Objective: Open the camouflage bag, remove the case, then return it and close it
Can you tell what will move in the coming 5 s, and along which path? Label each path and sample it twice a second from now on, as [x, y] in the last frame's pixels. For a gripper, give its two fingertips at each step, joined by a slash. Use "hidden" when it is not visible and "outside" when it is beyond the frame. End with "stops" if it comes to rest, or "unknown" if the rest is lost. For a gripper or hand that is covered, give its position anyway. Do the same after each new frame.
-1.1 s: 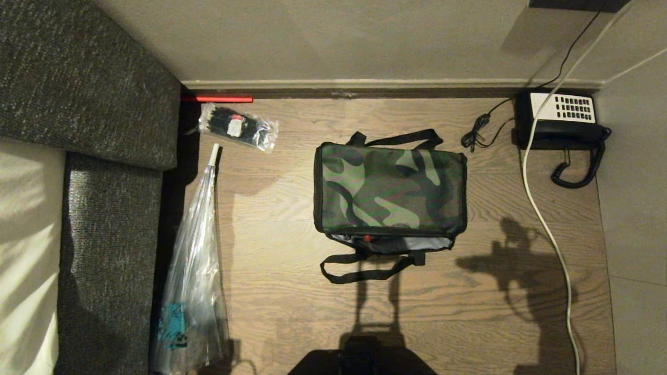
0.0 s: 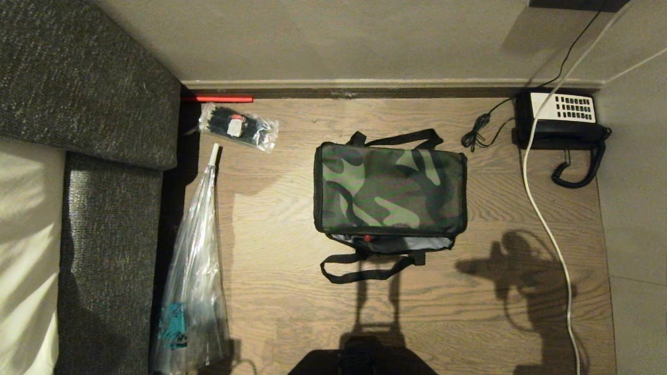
robot's right gripper: outside outside outside outside outside [660, 284]/[660, 283] outside outside outside stops

